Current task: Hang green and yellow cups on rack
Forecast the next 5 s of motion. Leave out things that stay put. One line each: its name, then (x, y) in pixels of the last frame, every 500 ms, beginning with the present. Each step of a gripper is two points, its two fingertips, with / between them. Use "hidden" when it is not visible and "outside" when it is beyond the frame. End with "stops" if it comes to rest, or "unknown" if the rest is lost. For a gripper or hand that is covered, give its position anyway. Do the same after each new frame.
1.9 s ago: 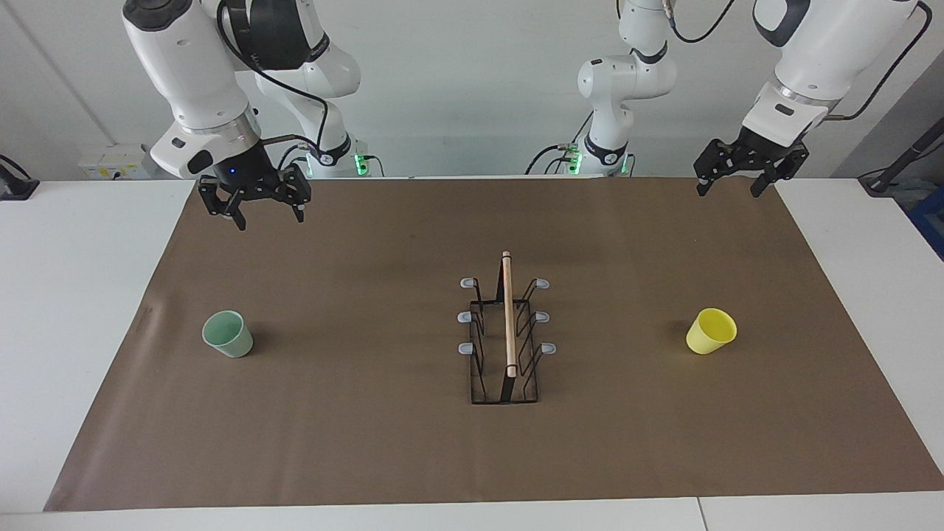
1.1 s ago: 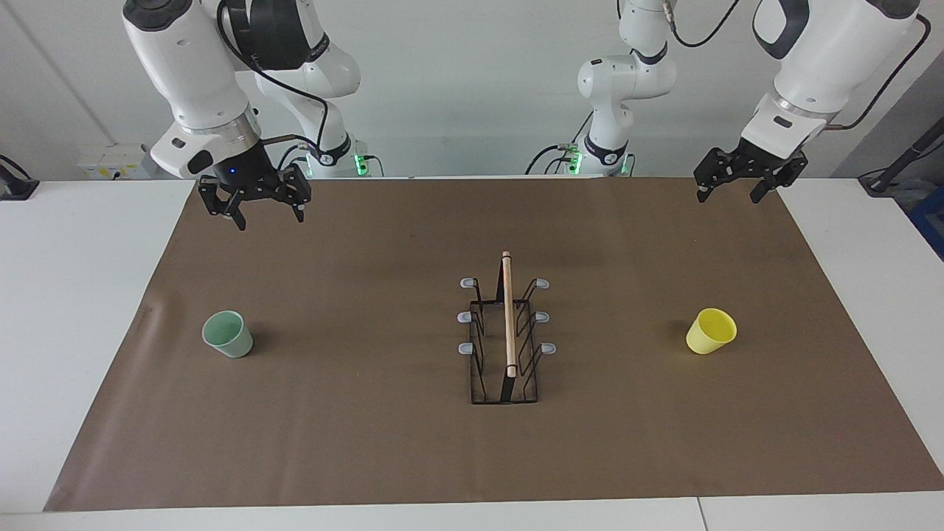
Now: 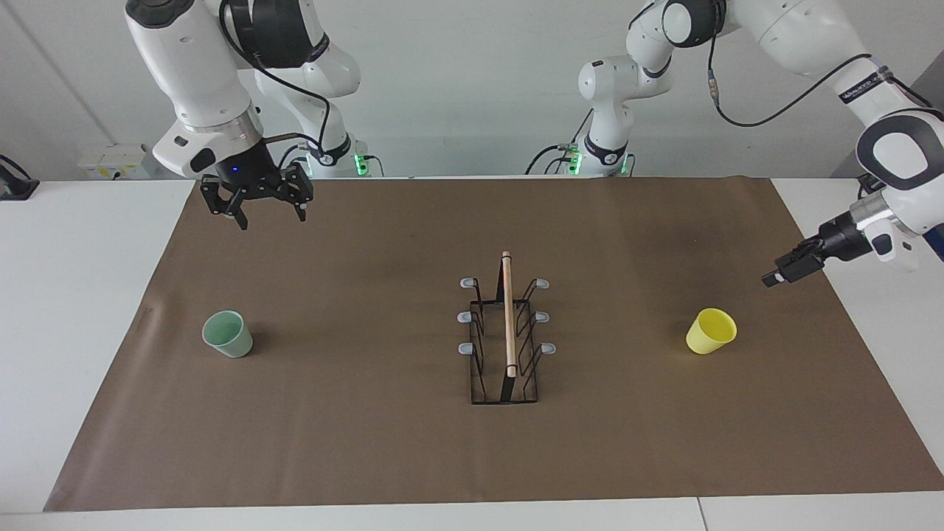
yellow cup: (711, 330) (711, 330) (711, 330) (711, 330) (711, 330) (711, 330) (711, 332) (710, 330) (711, 314) (695, 284) (668, 262)
robot's left gripper: (768, 282)/(779, 265) (775, 319)/(751, 289) (765, 328)/(731, 298) (746, 332)/(711, 304) (740, 342)/(703, 315) (729, 350)/(692, 325) (721, 354)/(691, 334) (719, 353)/(691, 335) (726, 341)/(706, 318) (708, 306)/(696, 280) (685, 283)/(675, 256)
robot's right gripper: (247, 226)/(301, 218) (235, 237)/(289, 229) (220, 277)/(268, 257) (231, 312)/(260, 283) (236, 317)/(251, 284) (271, 330)/(267, 295) (284, 347)/(275, 313) (259, 357)/(253, 324) (244, 361)/(238, 331) (234, 365)/(227, 335) (228, 365)/(222, 335)

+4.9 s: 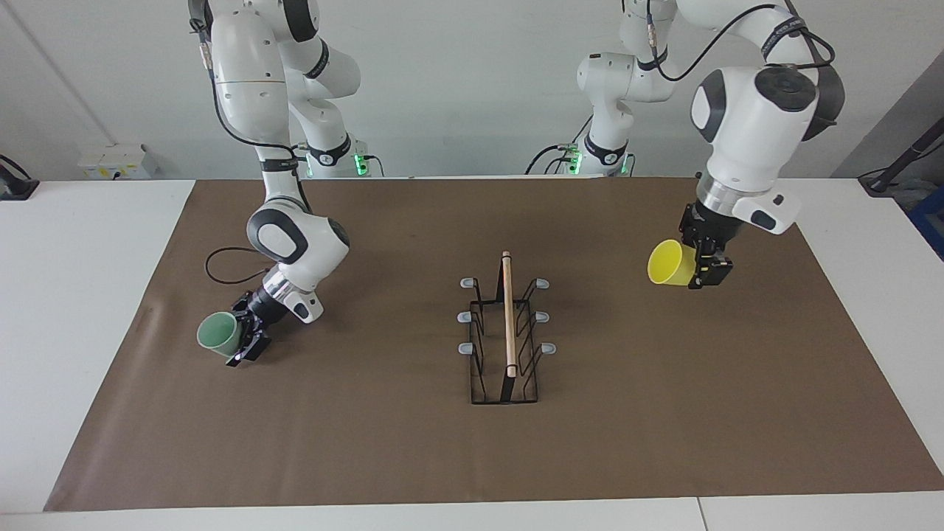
green cup: (221, 333) (217, 334) (214, 335) (220, 337) (222, 325) (214, 321) (220, 315) (251, 304) (265, 282) (262, 261) (260, 249)
yellow cup: (674, 264) (649, 257) (625, 251) (606, 254) (591, 261) (576, 262) (570, 268) (561, 270) (557, 271) (549, 273) (547, 273)
robot's left gripper: (698, 286)/(687, 259) (658, 267)/(651, 241) (643, 265)/(636, 239) (622, 265)/(614, 241) (609, 271)/(600, 248) (591, 272)/(585, 249) (586, 278)/(581, 255) (576, 280)/(572, 257) (572, 281)/(568, 259) (563, 283)/(561, 261) (560, 283)/(558, 260)
robot's right gripper: (229, 365)/(223, 335) (222, 363)/(219, 342) (222, 364)/(219, 345) (231, 365)/(228, 346) (236, 352)/(237, 331) (231, 346)/(236, 324) (233, 337)/(243, 314) (264, 328)/(275, 304) (276, 308)/(291, 283) (274, 285)/(290, 258) (274, 268)/(289, 239)

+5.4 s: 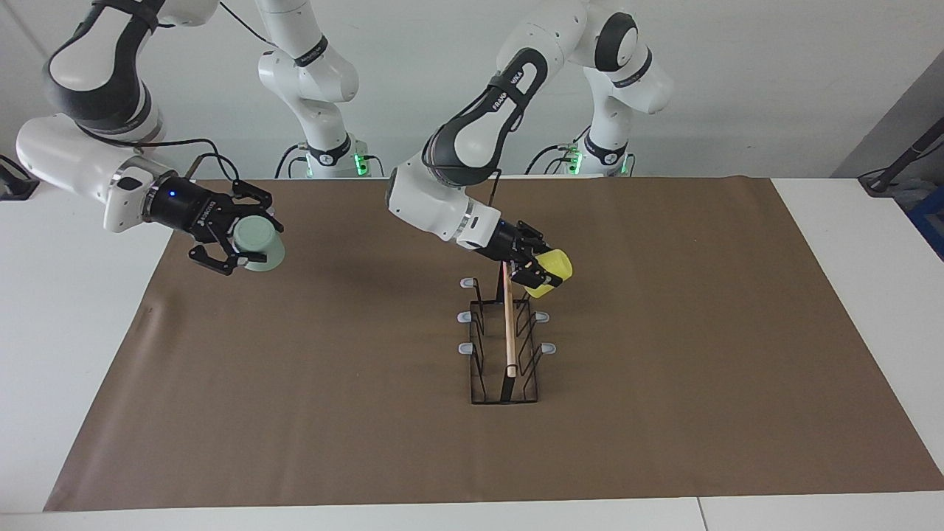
green cup: (260, 242) (272, 241) (282, 243) (290, 244) (299, 246) (354, 257) (414, 268) (448, 278) (466, 285) (476, 287) (475, 292)
yellow cup: (547, 273) (552, 275) (550, 276) (544, 281) (536, 297) stops
robot's left gripper: (561, 283)/(559, 260) (565, 285)/(563, 263) (563, 285)/(562, 263) (556, 285)/(554, 255) (559, 282)/(558, 250) (634, 271)/(628, 235) (712, 272)/(715, 232) (708, 256)/(736, 231) (710, 245)/(752, 236) (701, 222)/(747, 218) (698, 195)/(746, 193)
robot's right gripper: (273, 262)/(289, 233) (288, 259)/(302, 229) (295, 258)/(309, 228) (303, 257)/(317, 229) (308, 257)/(322, 229) (364, 272)/(378, 243) (428, 284)/(445, 258) (460, 293)/(477, 269) (472, 299)/(489, 276) (486, 300)/(501, 277) (483, 308)/(499, 284)

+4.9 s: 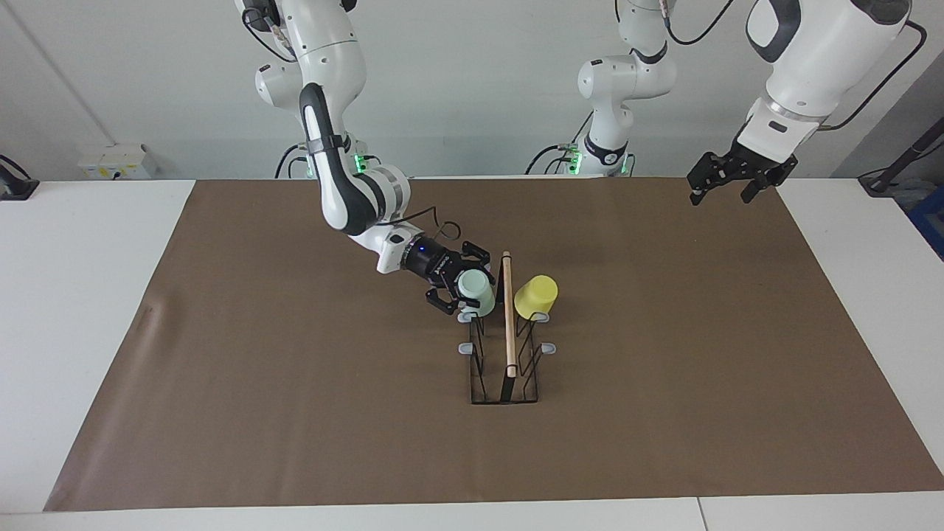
robot's right gripper: (484, 307)/(499, 285) (480, 309)/(504, 273) (461, 299)/(490, 265) (404, 317)/(429, 289) (343, 316)/(361, 286) (317, 292)/(325, 254) (280, 240)/(302, 196) (283, 206)/(326, 177) (242, 199)/(292, 180) (234, 177)/(289, 164) (231, 193)/(286, 184)

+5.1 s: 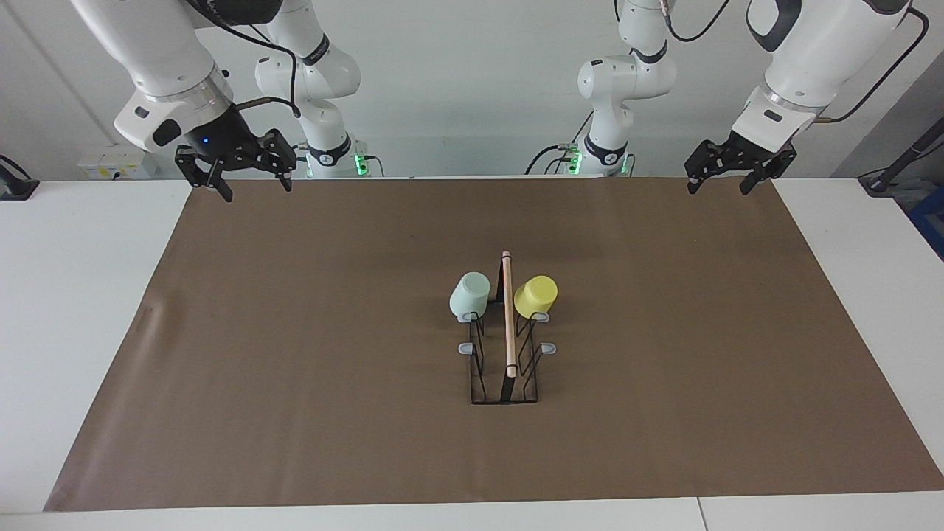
robot's right gripper: (232, 197)/(287, 187) (231, 191)/(286, 182) (228, 183)/(284, 174) (221, 183)/(277, 175) (216, 183)/(272, 175) (213, 183)/(269, 176) (213, 184)/(269, 176) (204, 189)/(262, 183) (205, 200)/(263, 194) (196, 203)/(253, 198) (177, 203)/(234, 200)

